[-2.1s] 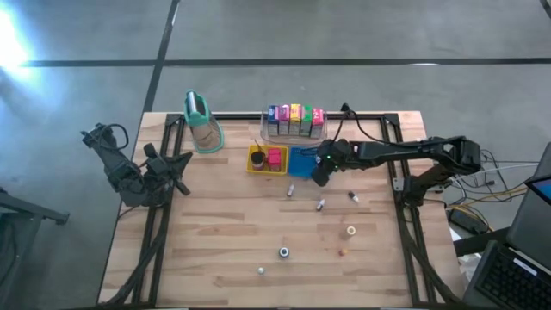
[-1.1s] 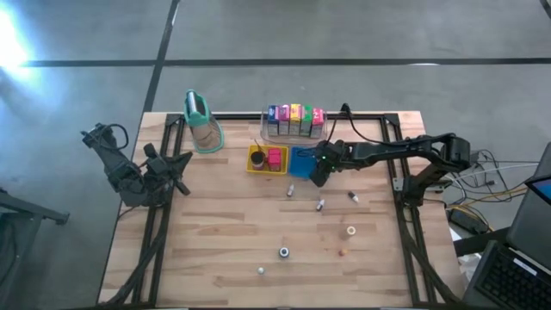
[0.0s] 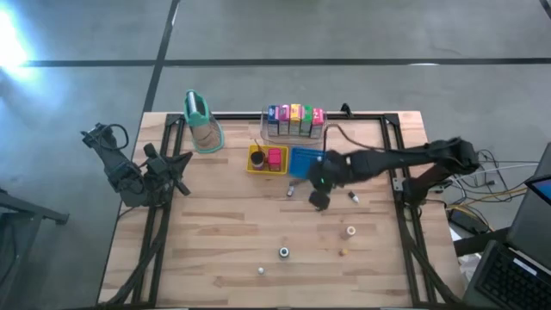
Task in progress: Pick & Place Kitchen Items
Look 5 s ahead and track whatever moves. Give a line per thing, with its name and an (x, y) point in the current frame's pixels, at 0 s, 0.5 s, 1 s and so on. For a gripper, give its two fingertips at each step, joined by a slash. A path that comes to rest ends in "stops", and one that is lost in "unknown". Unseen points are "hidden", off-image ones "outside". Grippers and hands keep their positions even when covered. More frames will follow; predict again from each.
robot's right gripper: (313, 184)/(314, 180) (318, 229)/(319, 225) (335, 243)/(336, 240) (344, 256)/(347, 251) (345, 256)/(350, 250) (343, 256)/(347, 250) (342, 256)/(346, 250) (343, 255)/(345, 252) (326, 242)/(328, 238) (306, 194)/(307, 191) (308, 163)/(310, 160)

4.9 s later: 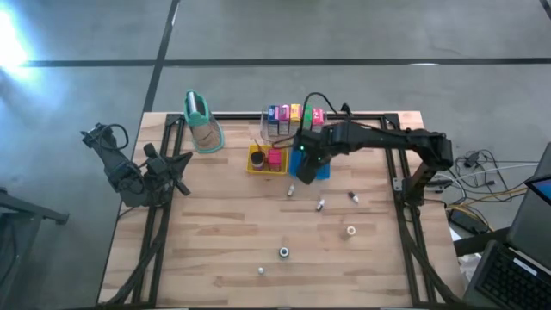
robot's right gripper: (307, 165)/(309, 162) (311, 160)/(313, 158) (311, 156)/(313, 154) (314, 159)/(316, 157) (315, 161)/(317, 158) (313, 160)/(316, 157) (312, 160)/(316, 155) (322, 172)/(325, 167) (333, 197)/(334, 194) (333, 213)/(333, 211) (342, 230)/(344, 226)

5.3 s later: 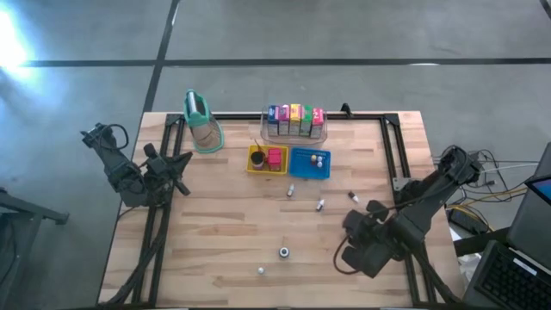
robot's right gripper: (347, 235)/(350, 229) (358, 231)/(365, 222) (352, 234)/(359, 225) (349, 237)/(356, 227) (348, 232)/(353, 224) stops

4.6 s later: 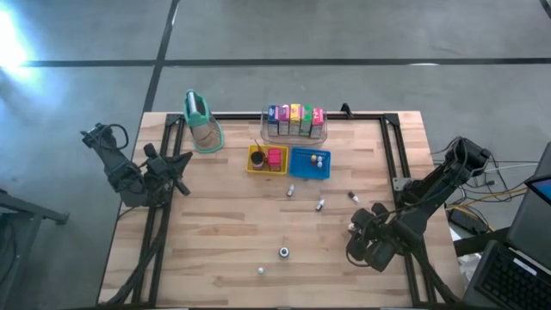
beige bottle with white cap: (350, 230) (348, 228) (332, 213) (312, 180) (303, 160) (301, 156) stops
robot's right gripper: (349, 231)/(353, 226) (348, 231)/(351, 226) (331, 217)/(334, 211) (309, 183)/(312, 177) (301, 160)/(304, 156) (299, 157)/(302, 153) (298, 156)/(301, 152) (296, 157)/(302, 150) (297, 153)/(302, 146) (296, 166)/(298, 160) (301, 206)/(301, 204)

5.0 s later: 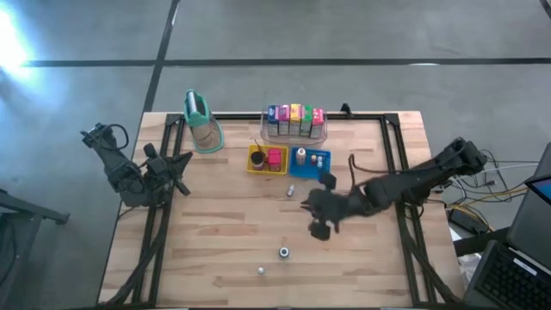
robot's right gripper: (301, 206)/(301, 204) (308, 228)/(308, 227) (301, 243)/(302, 237) (295, 259)/(296, 248) (291, 269)/(292, 259) (290, 275)/(291, 262) (287, 261)/(292, 249) (283, 258)/(289, 244) (280, 257)/(285, 244) (280, 254)/(285, 240) (282, 251)/(285, 241)

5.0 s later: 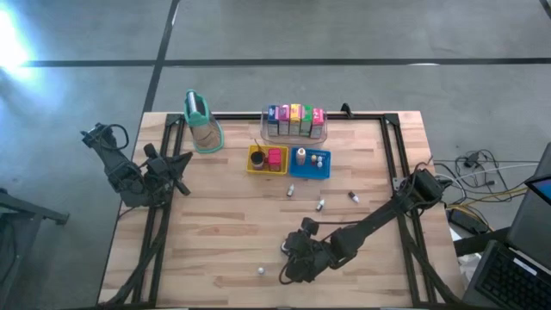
dark bottle with white cap: (285, 248) (285, 247) (289, 240) (294, 223) (299, 185) (306, 165) (306, 164) (302, 166) stops
robot's right gripper: (282, 251)/(285, 241) (282, 250)/(285, 242) (283, 248)/(286, 241) (292, 226)/(296, 219) (298, 180)/(302, 174) (302, 165)/(307, 160) (302, 164)/(307, 160) (298, 166)/(302, 162) (295, 166)/(301, 160) (297, 167)/(303, 160) (320, 191)/(323, 186)

